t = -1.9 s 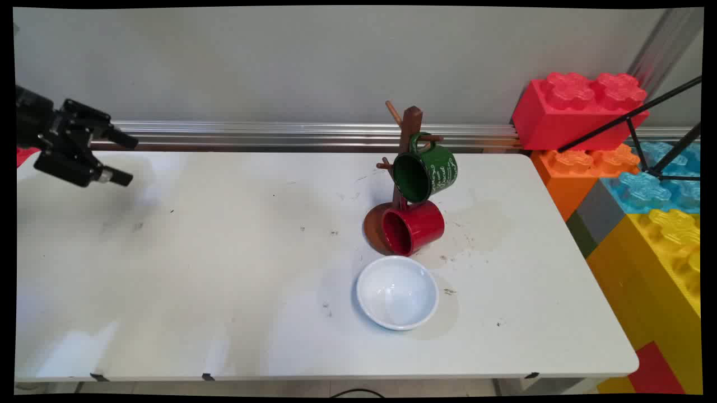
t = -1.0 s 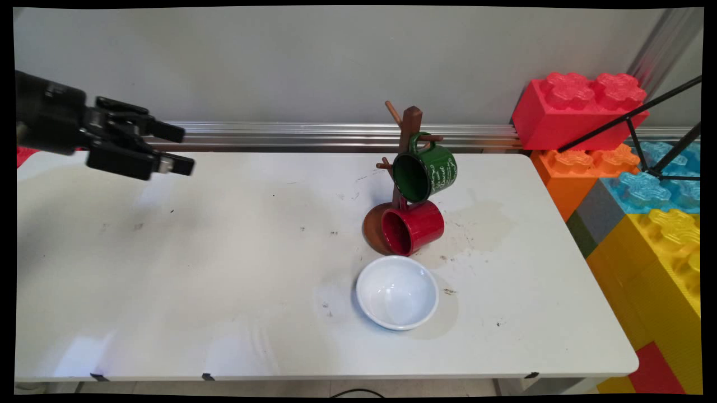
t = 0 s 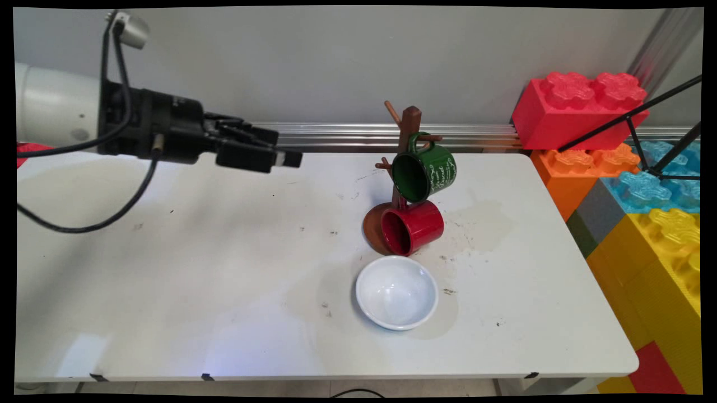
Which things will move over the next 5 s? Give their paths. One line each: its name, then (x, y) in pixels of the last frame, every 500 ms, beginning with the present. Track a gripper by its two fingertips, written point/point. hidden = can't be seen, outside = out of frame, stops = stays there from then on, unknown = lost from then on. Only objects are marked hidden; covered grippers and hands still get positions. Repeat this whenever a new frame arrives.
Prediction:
black robot gripper: (301, 160)/(278, 138) (336, 146)/(312, 128) (370, 159)/(343, 139) (394, 170)/(365, 148) (418, 182)/(388, 157) (438, 189)/(408, 163) (450, 188)/(421, 163) (459, 186)/(430, 162) (463, 185)/(434, 160) (458, 181)/(436, 162) (450, 177)/(439, 168)

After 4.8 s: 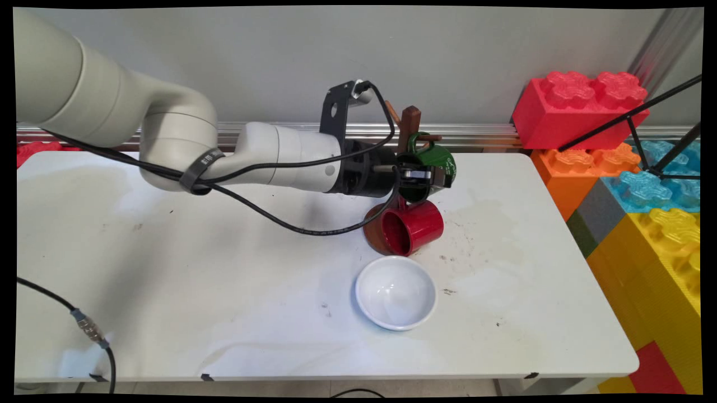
green mug: (426, 172) (426, 171) (426, 168) (427, 165) (430, 165) (437, 166) (441, 168) (441, 173) (437, 178) (383, 162) (333, 150)
black robot gripper: (451, 178)/(438, 167) (447, 174)/(441, 169) (446, 173)/(442, 168) (447, 172)/(442, 167) (450, 171)/(445, 167) (457, 172)/(450, 168) (460, 175)/(454, 170) (459, 182)/(451, 176) (449, 191)/(441, 184) (385, 180)/(383, 173) (332, 169)/(332, 163)

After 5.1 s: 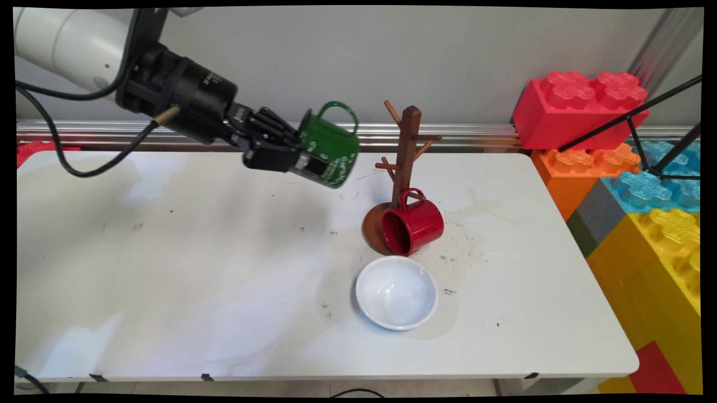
green mug: (326, 149) (292, 146) (263, 145) (260, 156) (259, 169) (270, 191) (281, 202) (287, 206) stops
black robot gripper: (325, 168)/(325, 161) (289, 166)/(290, 159) (257, 165)/(259, 158) (253, 176)/(256, 170) (251, 189)/(255, 183) (264, 211)/(266, 205) (276, 221)/(278, 216) (284, 224)/(286, 220) (287, 227)/(289, 222) stops

